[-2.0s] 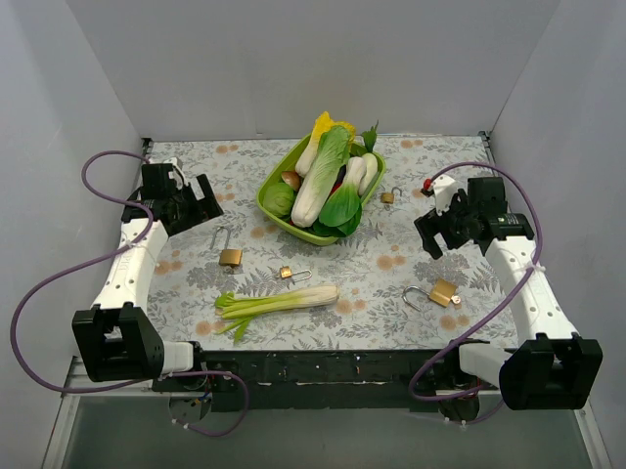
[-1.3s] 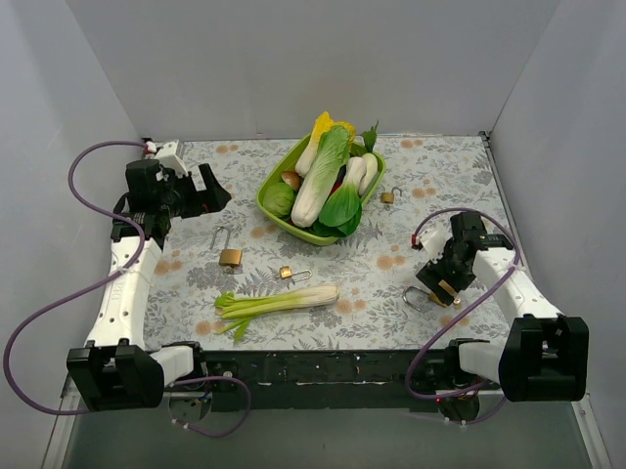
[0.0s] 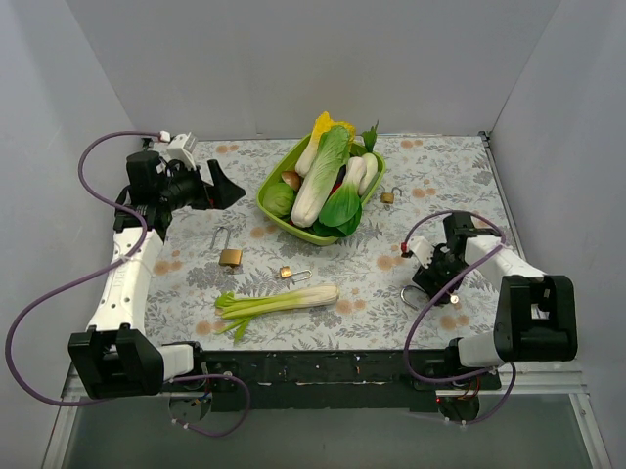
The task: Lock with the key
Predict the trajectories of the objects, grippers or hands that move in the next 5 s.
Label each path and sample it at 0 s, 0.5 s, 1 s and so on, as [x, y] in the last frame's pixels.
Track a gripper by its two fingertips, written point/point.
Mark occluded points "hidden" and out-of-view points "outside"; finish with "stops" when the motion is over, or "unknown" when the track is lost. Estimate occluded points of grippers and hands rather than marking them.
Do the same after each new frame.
large brass padlock: [435, 293] [404, 283] [382, 278] [377, 274] [369, 269] [365, 263] [369, 258] stops
robot's left gripper: [219, 189]/[245, 190] [302, 218]/[313, 232] [357, 260]/[358, 281] [372, 282]/[372, 286] [368, 279]/[369, 281] [360, 260]/[360, 262] [364, 254]/[365, 255] [368, 247]/[369, 248] [366, 240]/[368, 248] [351, 249]/[351, 259] [351, 257]/[351, 260]
robot's right gripper: [434, 302]/[443, 283] [411, 281]/[417, 262] [391, 290]/[394, 270] [388, 292]/[391, 273] [384, 286]/[390, 264] [381, 281]/[390, 256] [374, 284]/[382, 259] [368, 270]/[370, 261] [368, 273]/[370, 268] [367, 275]/[368, 270] [367, 279]/[367, 274]

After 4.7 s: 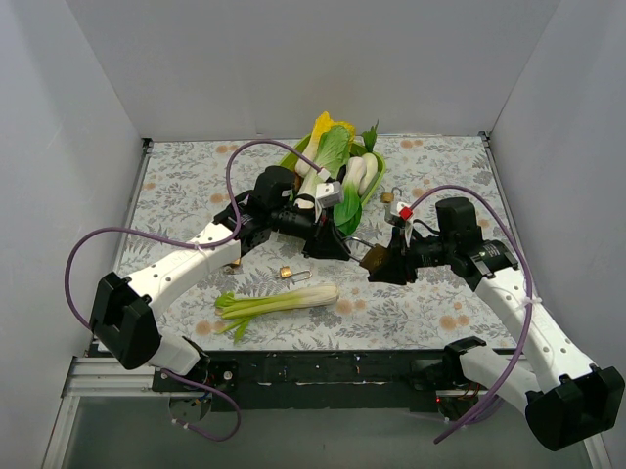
large brass padlock: [370, 255] [369, 258] [367, 261] [365, 264] [363, 270] [363, 276] [356, 259] [355, 258] [354, 259] [349, 254] [339, 245]
robot's left gripper: [351, 255]/[351, 258] [352, 259]/[353, 261] [355, 262]/[356, 264] [355, 265]/[356, 268] [356, 274]/[356, 277] [354, 280]/[354, 283] [353, 264]/[353, 276] [343, 251]/[344, 258] [350, 250]/[350, 255] [348, 250]/[348, 251] [331, 237]/[331, 237]
robot's right gripper: [367, 277]/[367, 271] [366, 280]/[367, 275] [365, 283]/[366, 278] [364, 287]/[365, 282] [362, 295]/[364, 290] [363, 301]/[364, 296] [350, 281]/[351, 275] [350, 282]/[351, 276] [348, 281]/[349, 275] [345, 286]/[346, 270] [362, 263]/[365, 252]

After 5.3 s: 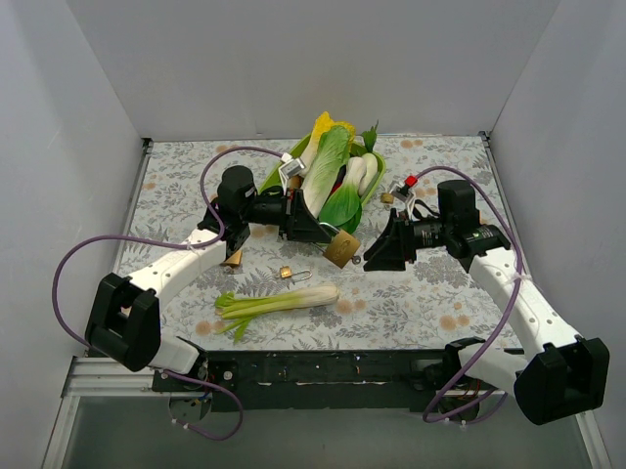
large brass padlock: [337, 245] [338, 245] [334, 238] [325, 228] [322, 237] [319, 240] [316, 240] [315, 236] [318, 225] [324, 213] [321, 219]
small silver key: [355, 259] [356, 259] [363, 263] [373, 265] hidden hidden hidden hidden [453, 180] hidden [453, 180]
robot's left gripper: [331, 238]/[331, 239] [334, 240]/[334, 241] [332, 236]/[331, 237] [321, 221]/[321, 222] [319, 230]/[319, 231] [314, 239]/[315, 240] [313, 232]/[313, 233] [310, 233]/[311, 234] [315, 217]/[316, 218] [321, 205]/[322, 205] [321, 213]/[322, 212]
robot's right gripper: [363, 265]/[363, 256] [356, 262]/[355, 258] [358, 267]/[358, 267] [402, 250]/[402, 250] [457, 230]/[457, 230] [460, 191]/[460, 191] [458, 181]/[458, 181] [450, 179]/[458, 179] [450, 156]/[466, 151] [337, 200]/[352, 171] [317, 233]/[329, 203]

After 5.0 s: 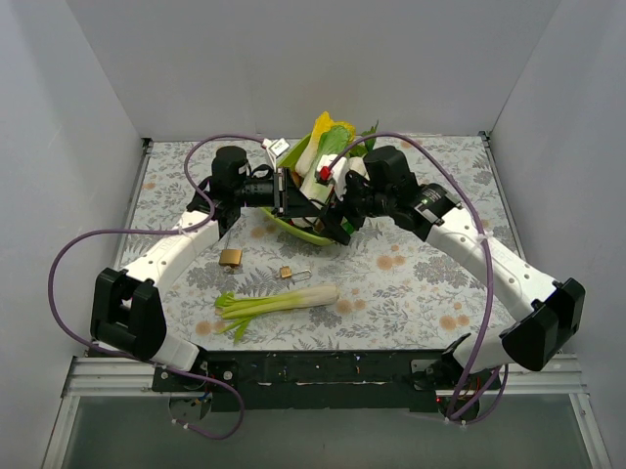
large brass padlock: [321, 219] hidden [350, 217] [422, 185] [441, 179] [438, 180] [433, 177] stops
robot's left gripper: [321, 213]/[322, 212] [323, 213]/[324, 213] [319, 213]/[324, 210] [288, 182]/[299, 182] [262, 179]/[278, 180] [261, 188]/[277, 186] [261, 193]/[277, 191] [259, 192]/[275, 190] [222, 191]/[243, 184] [208, 219]/[235, 208] [223, 248]/[252, 241]
robot's right gripper: [319, 233]/[331, 203] [314, 234]/[324, 209] [328, 235]/[339, 212] [408, 185]/[428, 177] [430, 180]/[449, 176] [423, 180]/[442, 178] [420, 176]/[439, 174] [416, 174]/[438, 173] [419, 162]/[444, 160] [431, 115]/[462, 100] [416, 170]/[441, 161]

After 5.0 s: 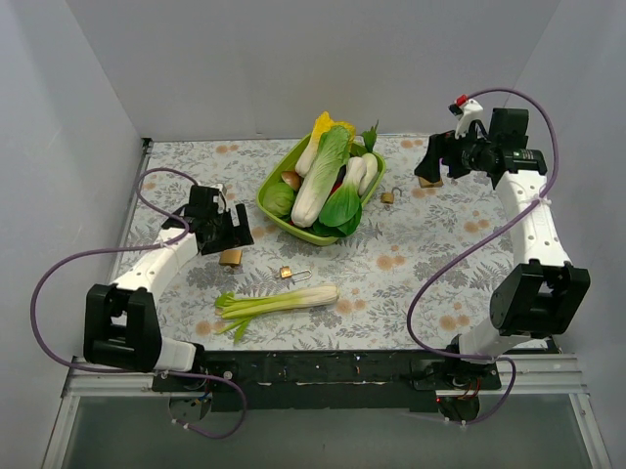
long-shackle brass padlock: [229, 251] [229, 251] [229, 251] [238, 231] [237, 205] [221, 198] [218, 197] [217, 200] [256, 211] [306, 226] [355, 249]
robot's left gripper: [223, 248]/[251, 241] [218, 259]/[244, 252] [221, 258]/[242, 253] [233, 239]/[250, 231] [239, 211]/[252, 197] [226, 205]/[234, 187] [224, 206]/[229, 187] [223, 208]/[228, 188] [221, 213]/[230, 180] [233, 203]/[247, 200] [318, 251]/[317, 281]
robot's right gripper: [416, 170]/[441, 161] [413, 172]/[438, 163] [411, 171]/[436, 163] [384, 180]/[406, 171] [280, 206]/[300, 196] [230, 205]/[254, 196] [221, 207]/[243, 200] [221, 205]/[230, 201] [229, 209]/[232, 208] [313, 201]/[315, 200] [361, 254]/[362, 252]

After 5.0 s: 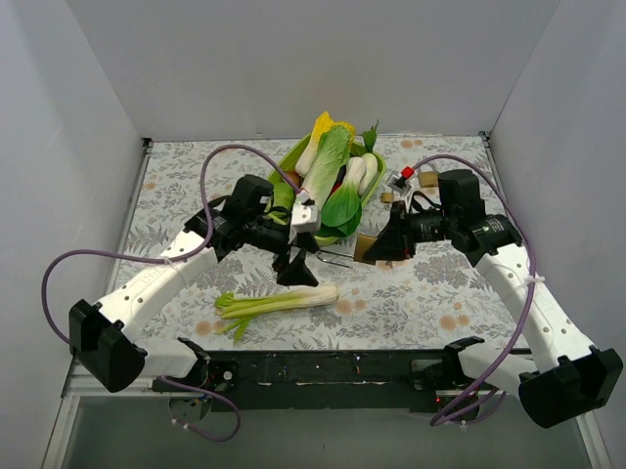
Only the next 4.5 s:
long-shackle brass padlock: [358, 251] [366, 268] [369, 266] [370, 265] [369, 272] [371, 271] [373, 270] [373, 268] [372, 266] [368, 269]
robot's left gripper: [320, 253]/[319, 283] [346, 282]/[345, 290] [354, 277]/[354, 280] [354, 277]/[354, 279] [353, 276]/[353, 278] [358, 272]/[358, 275] [360, 274]/[360, 276] [359, 271]/[359, 274] [351, 274]/[351, 277] [349, 280]/[349, 282]
robot's right gripper: [362, 255]/[363, 253] [373, 269]/[373, 267] [375, 268]/[376, 266] [373, 272]/[378, 261] [387, 266]/[394, 244] [385, 284]/[385, 259] [378, 280]/[378, 269] [376, 276]/[376, 272] [375, 273]/[375, 268] [368, 276]/[368, 272]

